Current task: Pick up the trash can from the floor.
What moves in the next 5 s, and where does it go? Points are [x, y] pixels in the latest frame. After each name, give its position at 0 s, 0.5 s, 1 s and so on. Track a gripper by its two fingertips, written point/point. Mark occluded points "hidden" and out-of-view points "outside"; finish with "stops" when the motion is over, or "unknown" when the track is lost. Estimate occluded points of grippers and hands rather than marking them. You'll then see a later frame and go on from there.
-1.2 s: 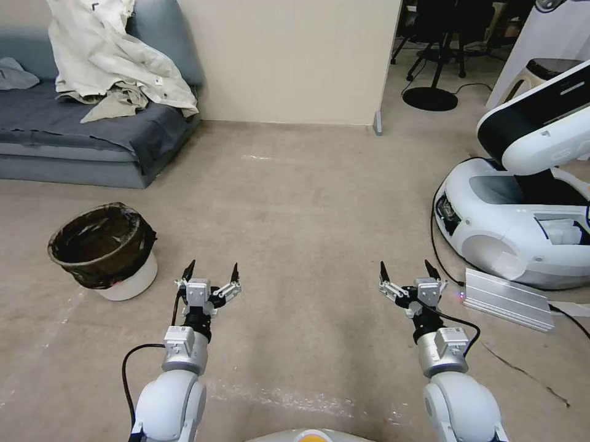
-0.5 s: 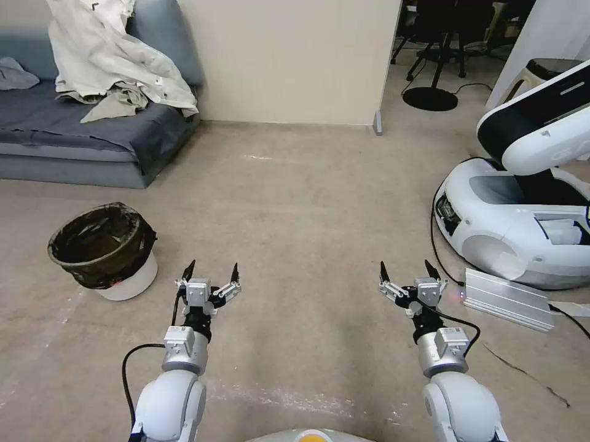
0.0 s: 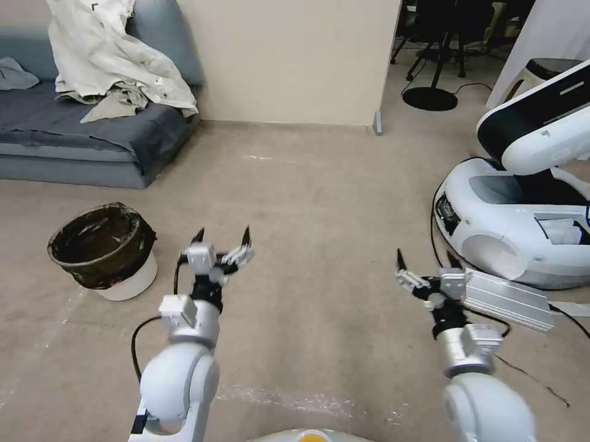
white trash can with black liner: [105, 251] [105, 251] [107, 251] [135, 239] [197, 219] [261, 207] [289, 204] [292, 211] [292, 229] [291, 255] [289, 278]
robot's left gripper: [205, 230]/[249, 227] [188, 231]/[233, 226] [185, 234]/[231, 229] [181, 236]/[227, 231] [176, 237]/[223, 230] [175, 237]/[221, 230] [171, 236]/[218, 229] stops
robot's right gripper: [447, 248]/[399, 247] [480, 235]/[424, 232] [477, 235]/[423, 232] [475, 235]/[422, 232] [471, 234]/[419, 232] [470, 232]/[417, 231] [467, 230]/[415, 231] [463, 231]/[411, 232] stops

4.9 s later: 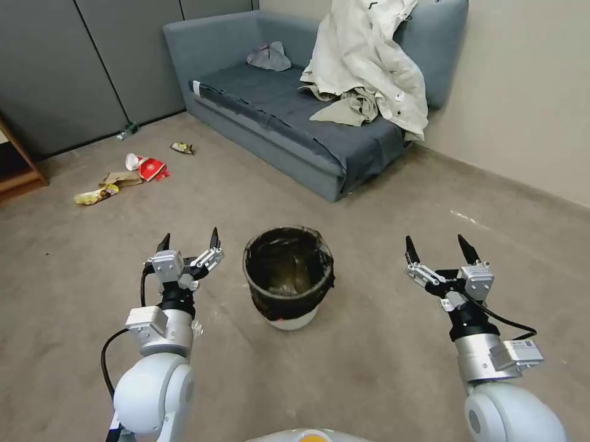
white trash can with black liner: [289, 277] [289, 280] [289, 282] [289, 283] [289, 283] [289, 283] [283, 275] [277, 267] [274, 263] stops
robot's left gripper: [170, 234]/[216, 227] [195, 247]/[234, 236] [213, 274]/[246, 263] [222, 275]/[252, 264] [232, 275]/[256, 266] [242, 270]/[253, 266] [246, 270]/[248, 269] [236, 251]/[238, 250] [227, 244]/[229, 243] stops

